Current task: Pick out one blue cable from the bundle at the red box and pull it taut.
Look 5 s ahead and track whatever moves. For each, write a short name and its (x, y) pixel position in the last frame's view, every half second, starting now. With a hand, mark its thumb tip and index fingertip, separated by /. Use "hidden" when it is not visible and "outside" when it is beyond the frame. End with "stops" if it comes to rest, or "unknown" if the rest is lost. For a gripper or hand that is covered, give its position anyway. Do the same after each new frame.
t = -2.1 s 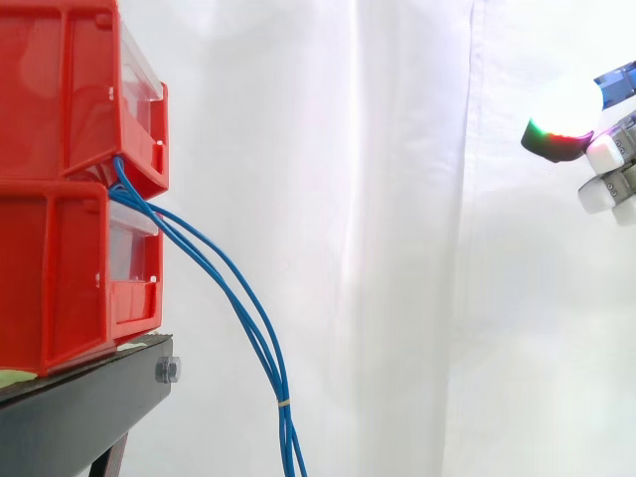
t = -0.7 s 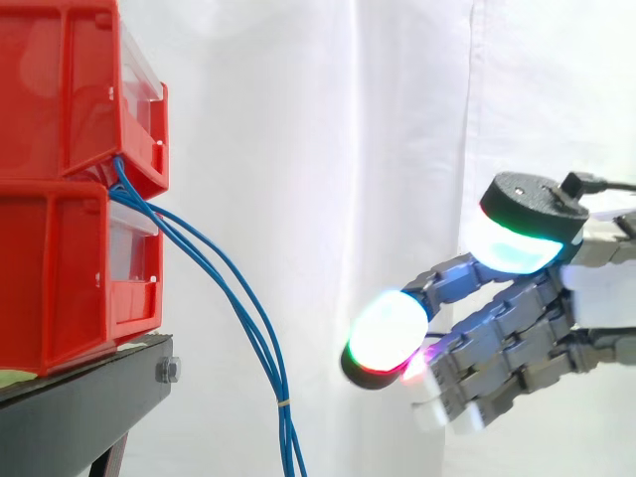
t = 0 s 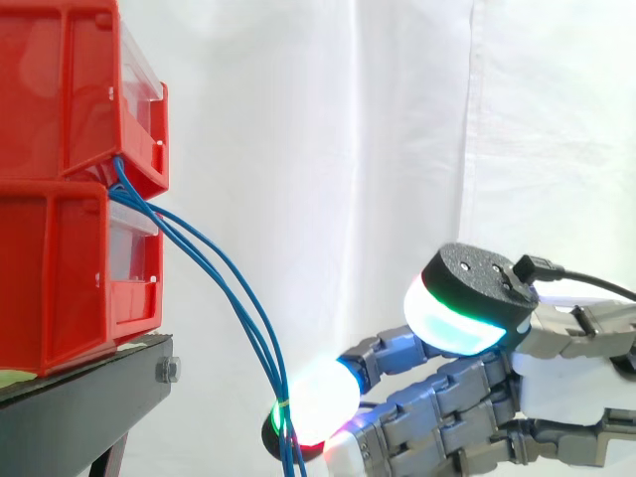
blue cable: (246, 314) (246, 314) (246, 314) (246, 314) (247, 314) (249, 312) (251, 310) (256, 306) (261, 303) (263, 301) (271, 298)
blue cable: (237, 303) (237, 303) (237, 303) (237, 303) (237, 303) (239, 303) (242, 302) (247, 300) (251, 299) (254, 300) (262, 298)
blue cable: (241, 314) (241, 314) (241, 314) (241, 314) (242, 314) (243, 313) (246, 312) (251, 309) (255, 307) (257, 309) (265, 305)
small beige tie: (284, 402) (284, 402) (284, 402) (284, 402) (285, 403) (288, 403) (292, 400) (301, 400) (310, 405) (319, 418) (331, 415)
five-fingered robot hand: (427, 314)/(297, 419) (378, 355)/(255, 455) (349, 356)/(231, 449) (327, 342)/(213, 429) (324, 347)/(209, 421) (324, 348)/(206, 413) (330, 335)/(206, 395) (328, 334)/(212, 390) (336, 326)/(219, 394) (339, 324)/(229, 407) (335, 365)/(246, 407)

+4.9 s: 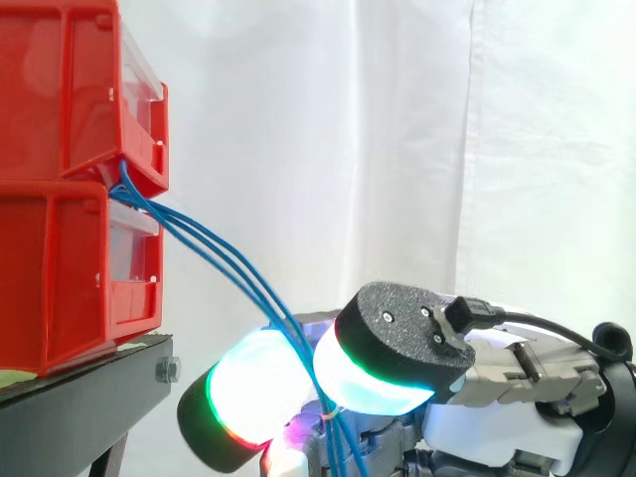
blue cable: (270, 299) (275, 294) (307, 273) (300, 251) (296, 258) (292, 270) (297, 281) (303, 277) (317, 274) (315, 276) (309, 278)
blue cable: (261, 299) (266, 293) (294, 260) (288, 238) (284, 247) (282, 260) (284, 262) (288, 254) (302, 251) stops
blue cable: (264, 306) (272, 299) (302, 271) (294, 246) (290, 255) (284, 269) (286, 283) (291, 277) (304, 272) (303, 273) (298, 275)
small beige tie: (331, 414) (331, 421) (368, 397) (340, 339) (336, 344) (337, 372) (348, 399) (353, 390) (363, 373) (364, 374) (362, 379)
five-fingered robot hand: (334, 365)/(245, 407) (339, 368)/(252, 404) (377, 339)/(288, 380) (347, 284)/(263, 322) (343, 291)/(266, 328) (348, 322)/(276, 357) (365, 363)/(294, 395) (368, 349)/(298, 383) (382, 328)/(309, 363) (389, 334)/(312, 365) (393, 336)/(310, 371)

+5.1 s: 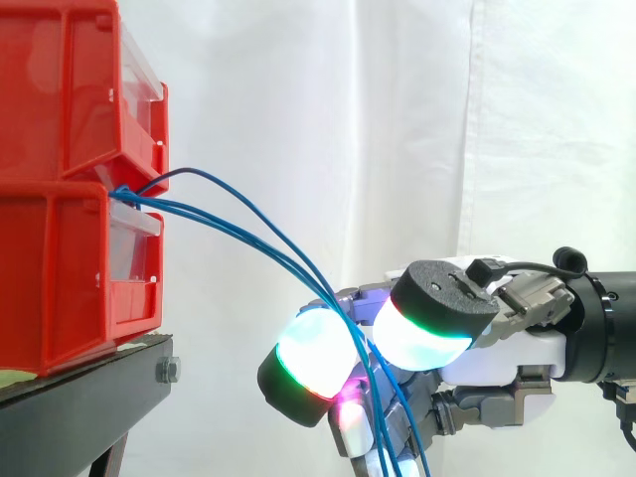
blue cable: (309, 278) (318, 277) (318, 278) (338, 277) (331, 279) (321, 279) (323, 285) (327, 292) (333, 294) (364, 268) (367, 281)
blue cable: (301, 256) (307, 258) (303, 262) (224, 302) (200, 307) (198, 308) (197, 308) (195, 308) (195, 308) (194, 309) (183, 313)
blue cable: (298, 275) (305, 275) (304, 276) (244, 301) (212, 309) (211, 309) (208, 309) (205, 309) (203, 309) (203, 310) (192, 317)
small beige tie: (362, 379) (373, 375) (375, 373) (375, 373) (375, 364) (375, 347) (378, 345) (381, 343) (383, 342) (414, 311) (422, 321)
five-fingered robot hand: (394, 334)/(310, 371) (365, 290)/(318, 367) (371, 314)/(320, 366) (396, 346)/(331, 345) (395, 326)/(327, 354) (378, 282)/(322, 363) (363, 279)/(325, 363) (362, 289)/(328, 363) (367, 290)/(332, 362) (396, 261)/(365, 332) (402, 273)/(377, 343)

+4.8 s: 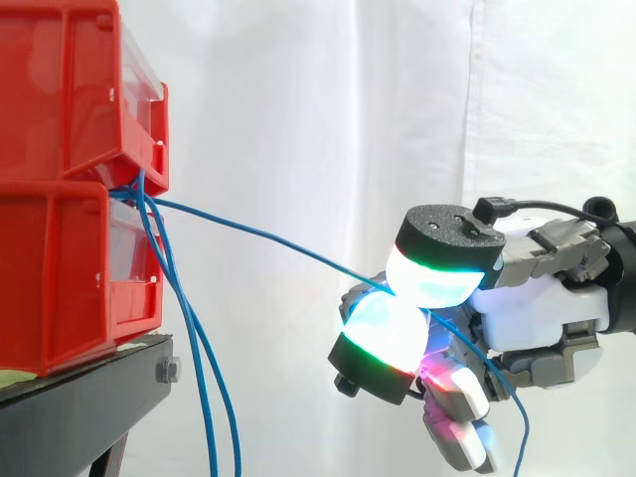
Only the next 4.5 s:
blue cable: (186, 313) (180, 313) (169, 314) (161, 314) stops
small beige tie: (428, 323) (411, 318) (411, 322) stops
five-fingered robot hand: (407, 275)/(383, 346) (394, 270)/(370, 339) stops

